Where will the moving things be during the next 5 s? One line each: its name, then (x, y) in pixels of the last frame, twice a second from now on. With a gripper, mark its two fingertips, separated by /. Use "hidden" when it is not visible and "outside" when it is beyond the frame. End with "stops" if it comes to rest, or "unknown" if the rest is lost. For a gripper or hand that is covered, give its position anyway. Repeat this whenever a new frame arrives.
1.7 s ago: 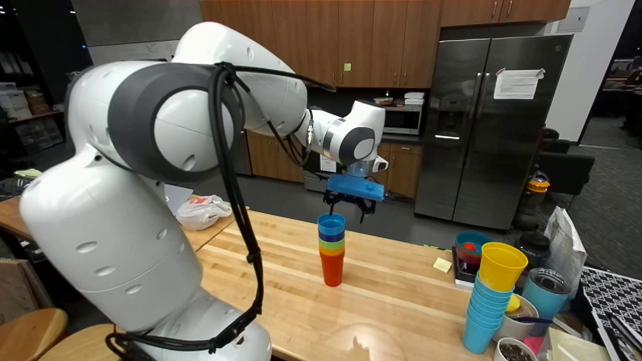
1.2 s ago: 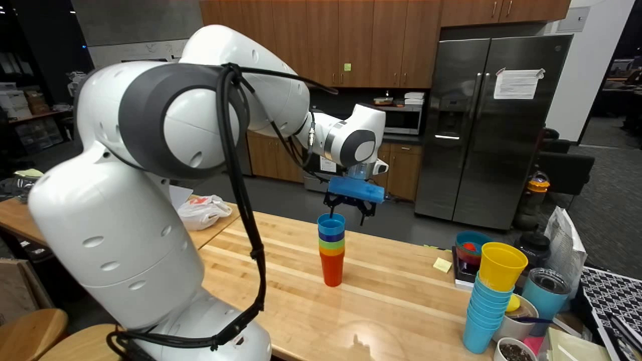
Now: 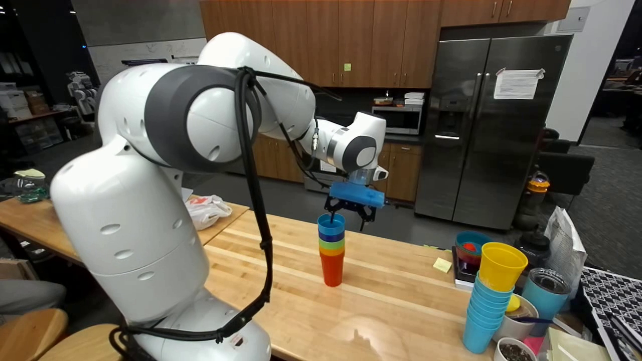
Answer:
light blue plastic cup: (331, 237) (331, 237) (331, 237) (331, 237) (331, 237) (331, 237) (332, 237) (334, 235) (334, 226) (335, 217) (338, 206)
gripper: (360, 230)/(333, 223) (360, 230)/(334, 223) (360, 230)/(334, 223) (360, 231)/(333, 224) (359, 231)/(333, 224) (358, 233)/(334, 227) (352, 231)/(343, 229) (349, 229)/(348, 229) (350, 223)/(348, 223) (350, 211)/(348, 211) (353, 200)/(352, 200)

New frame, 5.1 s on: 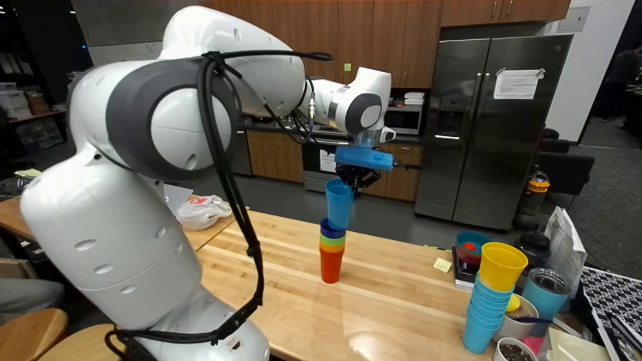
light blue plastic cup: (339, 203) (344, 191) (348, 198) (352, 201) (357, 205) (362, 214) (368, 226) (378, 241) (383, 249) (382, 255) (384, 256)
gripper: (355, 197)/(353, 196) (360, 184)/(359, 183) (364, 193)/(363, 192) (365, 199)/(364, 199) (375, 203)/(373, 202) (375, 211)/(374, 211) (386, 228)/(384, 227) (399, 240)/(397, 239) (404, 245)/(402, 244) (403, 250)/(401, 249) (402, 251)/(400, 251)

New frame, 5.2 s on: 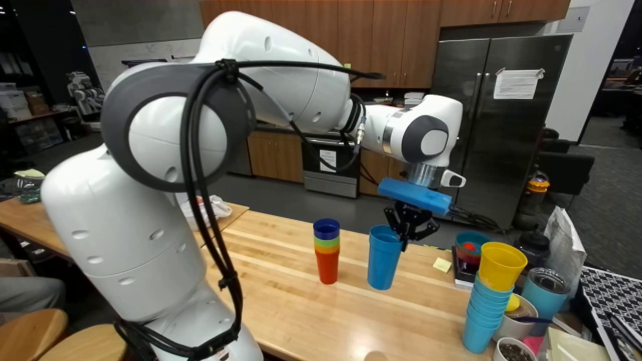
light blue plastic cup: (384, 257) (387, 256) (386, 260) (386, 264) (383, 267) (379, 270) (376, 275) (374, 278) stops
gripper: (403, 250)/(402, 250) (406, 250)/(404, 249) (403, 255)/(402, 254) (403, 259)/(401, 258) (399, 262)/(398, 261) (395, 265)/(393, 264) (391, 271)/(390, 270) (387, 275)/(386, 274) (387, 276)/(385, 275) (395, 275)/(381, 268) (412, 249)/(383, 236)

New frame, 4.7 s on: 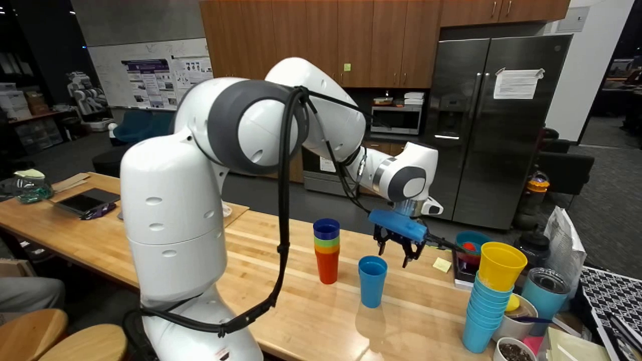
gripper: (404, 266)/(382, 255) (412, 236)/(383, 223) (402, 216)/(373, 207) (389, 205)/(361, 197) (377, 204)/(350, 197) (370, 204)/(344, 198) (363, 209)/(337, 202) (356, 215)/(331, 209) (354, 222)/(328, 216) (352, 228)/(326, 221) (351, 232)/(325, 225)

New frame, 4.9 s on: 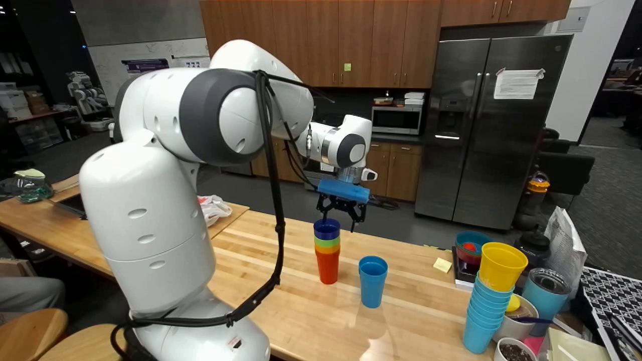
gripper: (351, 231)/(325, 224) (350, 234)/(324, 226) (348, 235)/(323, 226) (350, 236)/(325, 226) (361, 240)/(336, 231) (358, 237)/(346, 233) (363, 230)/(341, 224) (359, 228)/(334, 220) stops

